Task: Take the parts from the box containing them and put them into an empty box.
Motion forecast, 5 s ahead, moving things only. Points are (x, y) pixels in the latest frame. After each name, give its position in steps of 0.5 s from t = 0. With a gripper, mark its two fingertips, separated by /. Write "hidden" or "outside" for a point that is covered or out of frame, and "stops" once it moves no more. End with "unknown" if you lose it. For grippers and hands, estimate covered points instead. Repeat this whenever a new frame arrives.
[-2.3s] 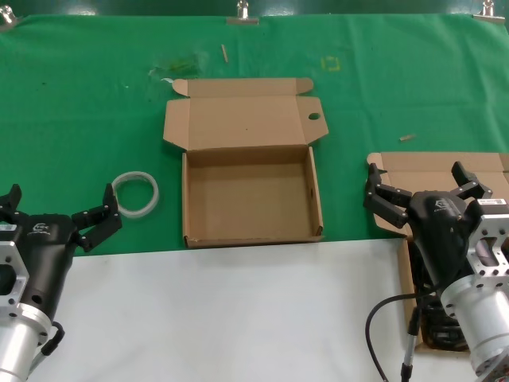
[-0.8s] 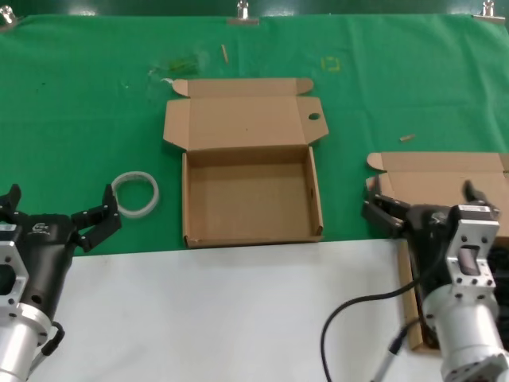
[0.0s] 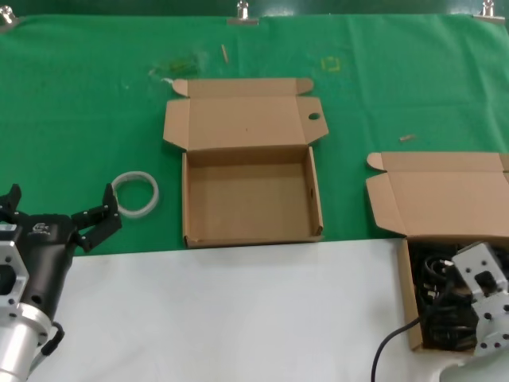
bundled black power cable: (464, 272) (464, 272) (464, 272) (464, 272) (464, 272) (473, 250) (456, 196) (372, 136) (266, 134) (218, 158) (213, 168)
robot's right gripper: (473, 293)/outside (460, 293)/outside (463, 286)/outside (466, 288)/(506, 242) (470, 281)/(492, 257) (472, 276)/(481, 267) (477, 219)/(487, 210) (356, 133)/(363, 123) (251, 140)/(257, 130) (191, 167)/(198, 156) (209, 185)/(217, 176)

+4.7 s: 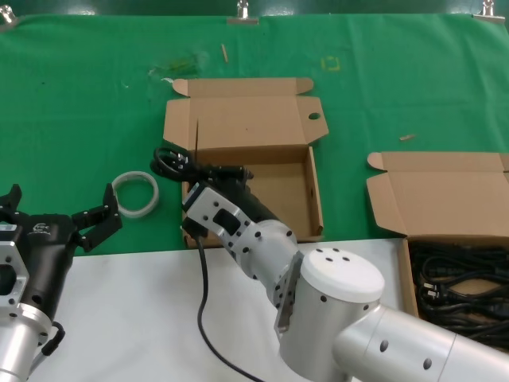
bundled black power cable: (198, 168) (224, 169) (236, 169) (229, 172) (216, 175) (206, 173) (200, 172) stops
robot's right gripper: (192, 180)/(199, 170) (220, 184)/(228, 174) (230, 182)/(238, 173) (230, 182)/(238, 172) (226, 187)/(242, 168) (223, 184)/(256, 154) (233, 171)/(296, 137) (265, 157)/(340, 134) (308, 152)/(388, 140) (358, 160)/(438, 157) (377, 167)/(458, 166)

